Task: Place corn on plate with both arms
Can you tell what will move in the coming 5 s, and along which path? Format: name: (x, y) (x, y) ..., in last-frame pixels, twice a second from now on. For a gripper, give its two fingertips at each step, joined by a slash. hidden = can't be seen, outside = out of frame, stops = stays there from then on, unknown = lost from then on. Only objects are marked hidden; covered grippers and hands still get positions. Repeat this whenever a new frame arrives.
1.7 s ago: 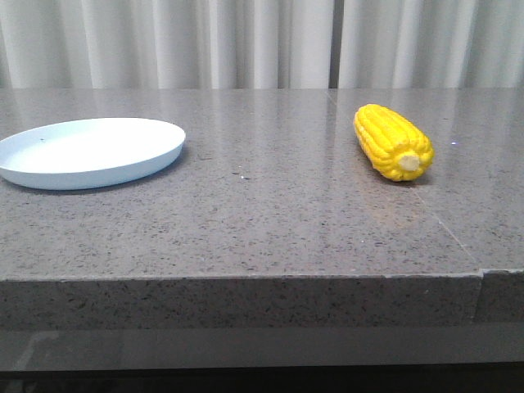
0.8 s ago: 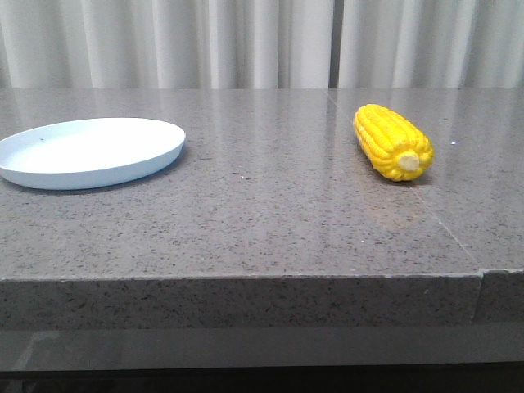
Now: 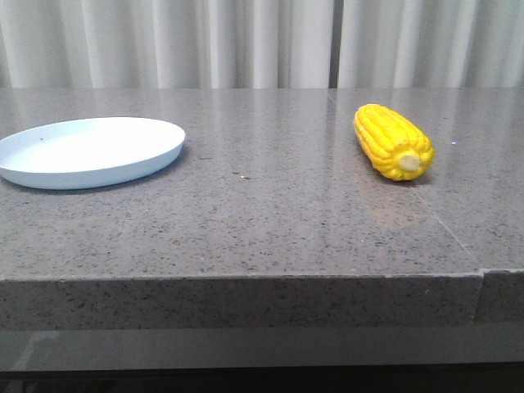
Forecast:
light blue plate: (90, 152) (90, 152) (90, 152) (96, 148) (125, 129) (153, 110) (196, 126) (229, 159) stops
robot's left gripper: outside outside outside outside/(40, 115) outside/(37, 148) (34, 115)/(37, 115) (146, 107)/(148, 107) (115, 86)/(149, 81) outside outside outside

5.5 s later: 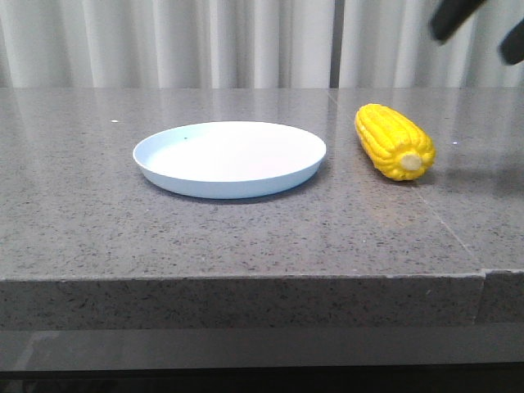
yellow corn cob: (393, 142) (393, 142) (397, 141) (360, 78) (272, 119) (255, 135) (255, 139) stops
robot's right gripper: (443, 25)/(501, 47) (364, 104)/(421, 123) (367, 131)/(401, 142) (346, 65)/(386, 72) (227, 103)/(268, 110) (221, 129)/(279, 137) (296, 31)/(340, 38) (425, 27)/(425, 27) outside outside outside

